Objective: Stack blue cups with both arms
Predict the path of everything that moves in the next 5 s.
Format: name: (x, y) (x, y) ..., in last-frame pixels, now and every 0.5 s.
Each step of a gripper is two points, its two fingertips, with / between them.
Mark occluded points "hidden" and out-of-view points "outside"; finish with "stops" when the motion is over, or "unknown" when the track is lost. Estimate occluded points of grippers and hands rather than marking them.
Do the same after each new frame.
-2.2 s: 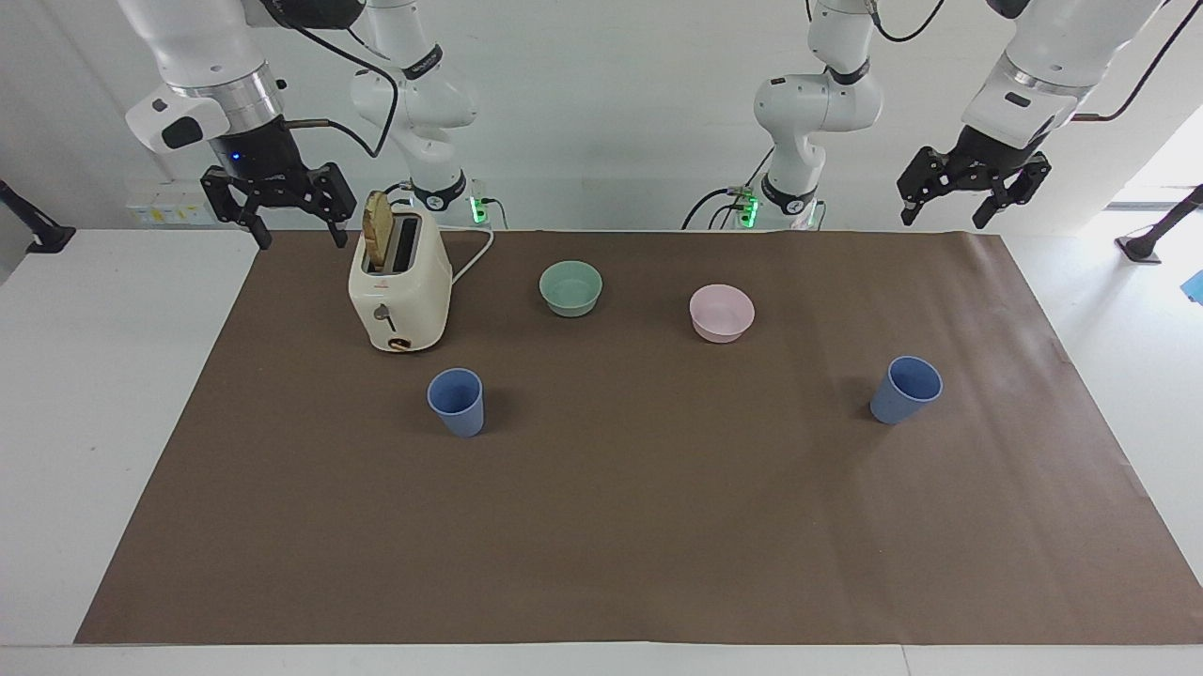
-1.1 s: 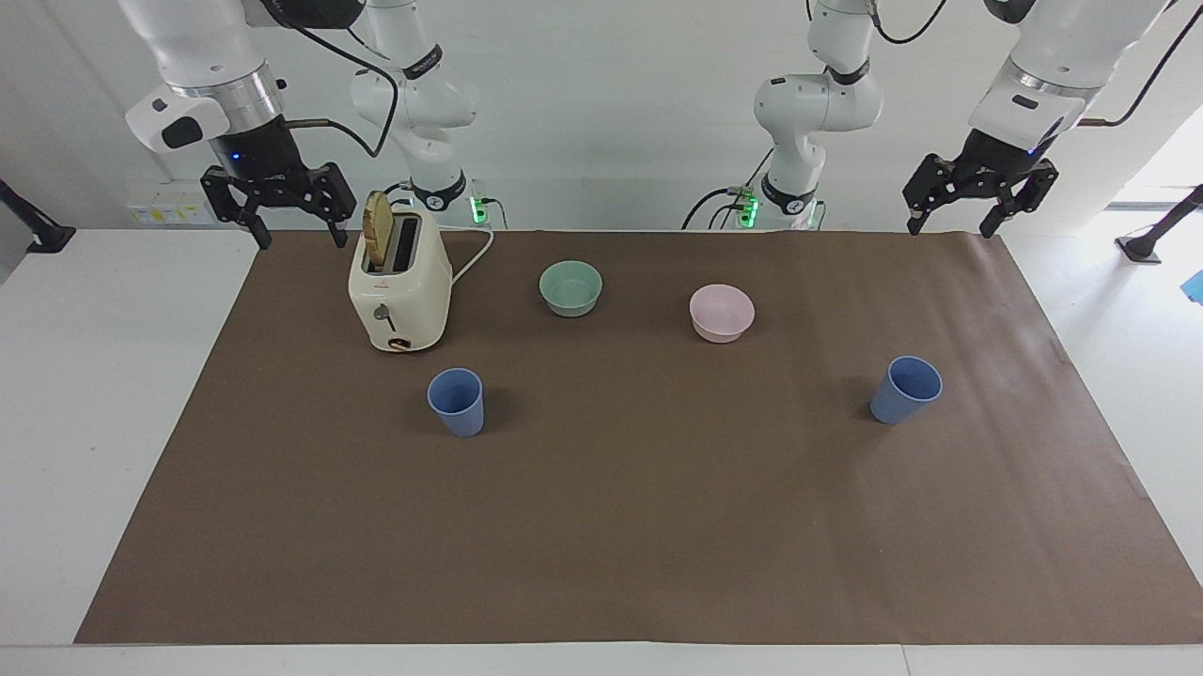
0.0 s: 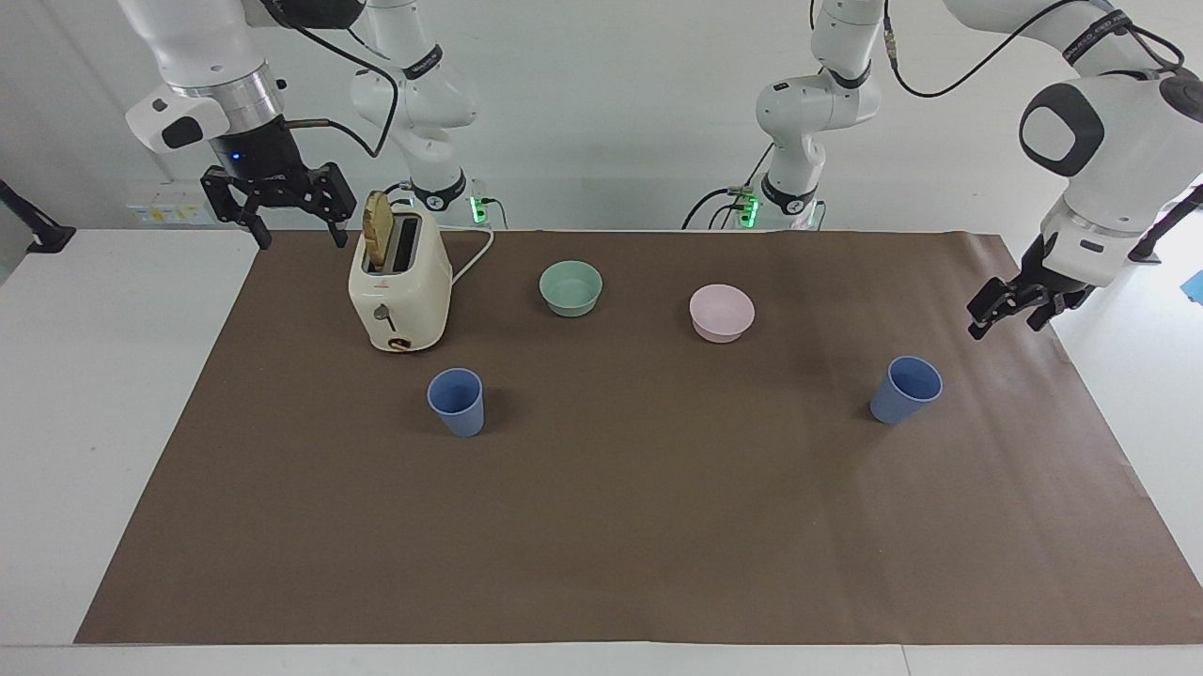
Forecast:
blue cup: (906, 389) (906, 389) (906, 388) (909, 386) (906, 380) (797, 362) (689, 372) (658, 393) (652, 404) stops
robot's left gripper: (979, 334)/(1034, 326) (929, 370)/(978, 362) (921, 379)/(955, 373) (931, 380)/(933, 380) (946, 372)/(948, 371) (823, 353)/(826, 352) (705, 359)/(707, 359) (679, 391)/(681, 390) (672, 398)/(675, 397) (669, 400)/(711, 394) (767, 377)/(823, 370)

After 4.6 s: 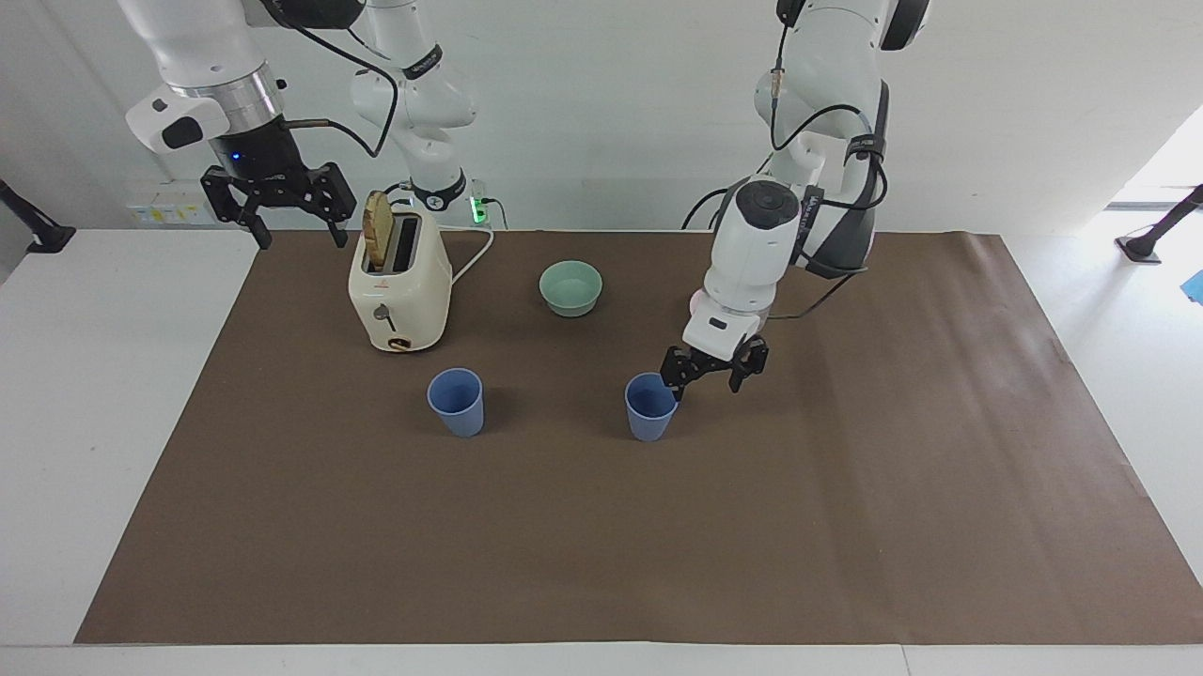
blue cup: (457, 402) (457, 402) (457, 402) (457, 402) (457, 402) (457, 402) (458, 402) (483, 397) (550, 375) (612, 357) (644, 357)
robot's left gripper: (679, 399)/(729, 391) (786, 367)/(843, 361) (853, 333)/(914, 333) (894, 284)/(958, 285) (908, 241)/(976, 243) (918, 220)/(987, 222) (921, 214)/(989, 215) stops
robot's right gripper: (269, 245)/(340, 244) (294, 271)/(363, 268) (333, 341)/(396, 338) (377, 366)/(436, 364) (386, 380)/(443, 379) (399, 403)/(453, 402) (429, 406)/(444, 406) (446, 399)/(448, 399) (522, 375)/(525, 375) (586, 356)/(589, 355) (619, 358)/(622, 358)

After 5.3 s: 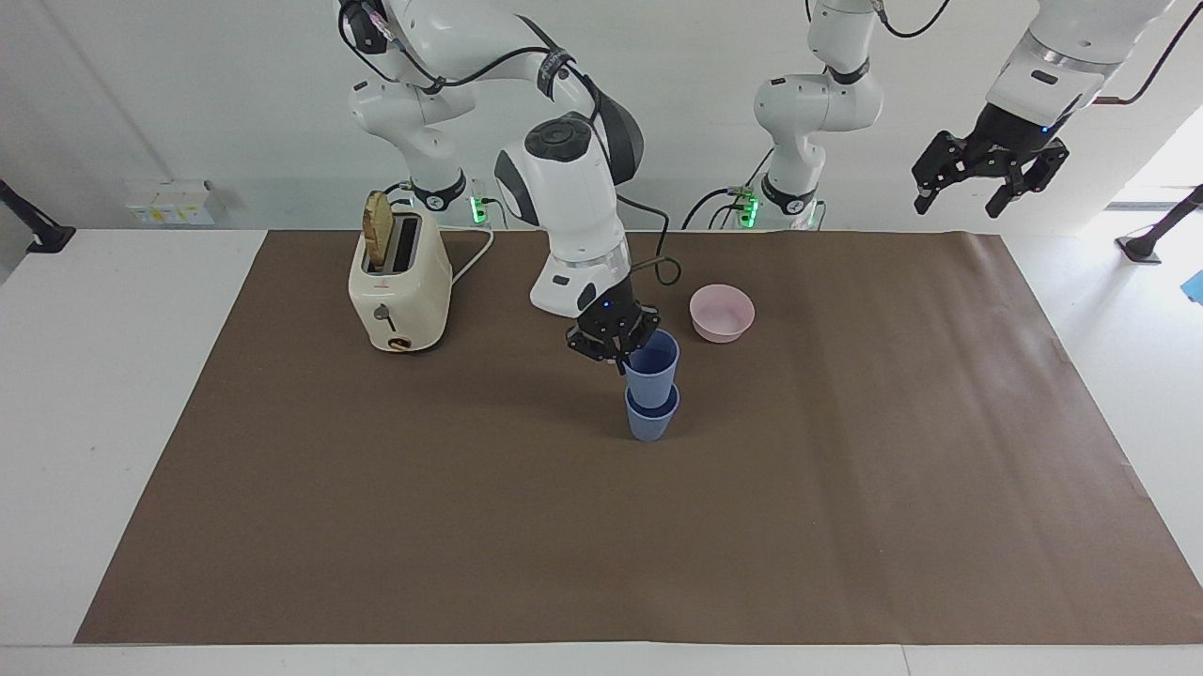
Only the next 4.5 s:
blue cup: (650, 368) (650, 374) (654, 381) (654, 392) stops
robot's right gripper: (622, 371)/(625, 370) (622, 377)/(625, 376) (631, 389)/(634, 388) (629, 392)/(632, 391) (612, 396)/(641, 389) (589, 397)/(641, 385) (487, 359)/(553, 352) (384, 296)/(455, 292) (314, 272)/(384, 269) (315, 269)/(385, 266)

